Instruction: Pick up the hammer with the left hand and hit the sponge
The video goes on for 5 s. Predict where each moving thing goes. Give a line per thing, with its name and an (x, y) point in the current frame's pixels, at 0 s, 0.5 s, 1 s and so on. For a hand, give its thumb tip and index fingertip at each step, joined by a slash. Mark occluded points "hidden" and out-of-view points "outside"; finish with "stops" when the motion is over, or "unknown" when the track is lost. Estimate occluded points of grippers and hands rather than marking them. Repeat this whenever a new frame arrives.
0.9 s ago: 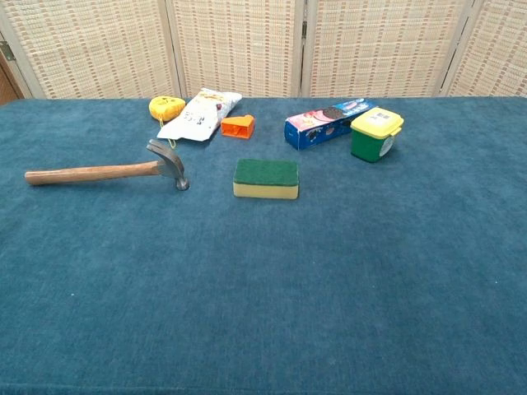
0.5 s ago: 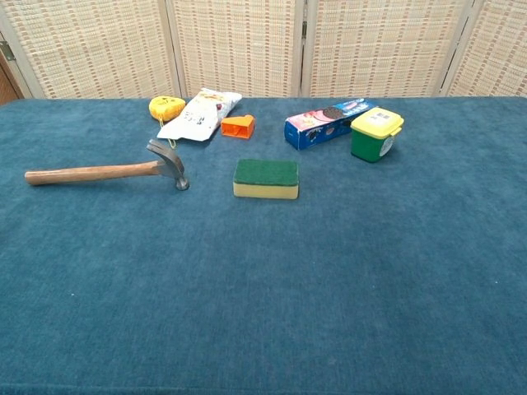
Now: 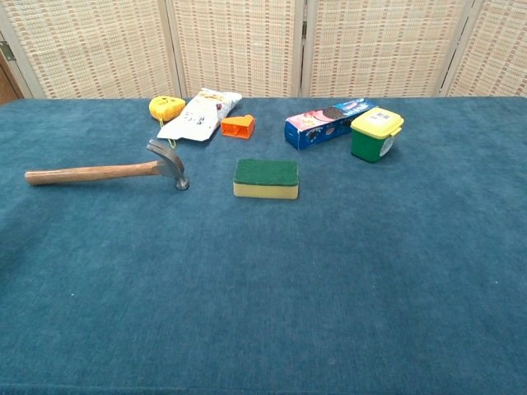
claw hammer with wooden handle: (114, 170) (114, 170) (114, 170) (114, 170) (114, 170) (113, 171) (113, 171) (126, 164) (155, 148) (190, 140) (200, 135)
five-fingered robot hand: outside (81, 172)/(113, 121) (98, 177)/(127, 140) (109, 183)/(131, 159) (117, 183)/(133, 163) (123, 180)/(135, 163) (126, 176)/(135, 162) (140, 170)/(147, 156) (168, 153)/(173, 140) (203, 146)/(208, 132) (214, 141)/(219, 127)

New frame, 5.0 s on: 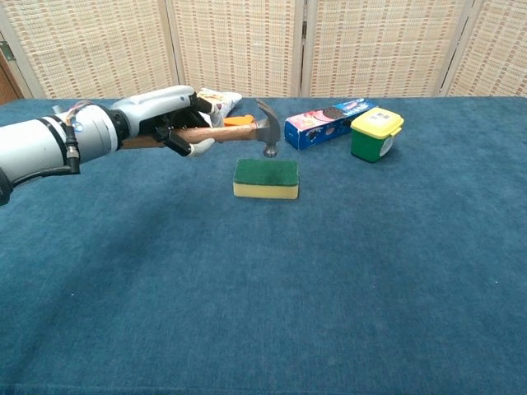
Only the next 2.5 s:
claw hammer with wooden handle: (199, 134) (191, 151) (192, 149) (189, 141) (150, 136) (130, 169)
five-fingered robot hand: (213, 141)/(218, 127) (205, 156)/(210, 144) (205, 154)/(210, 142) (203, 148)/(207, 133) (167, 143)/(170, 128) (152, 155)/(163, 117)

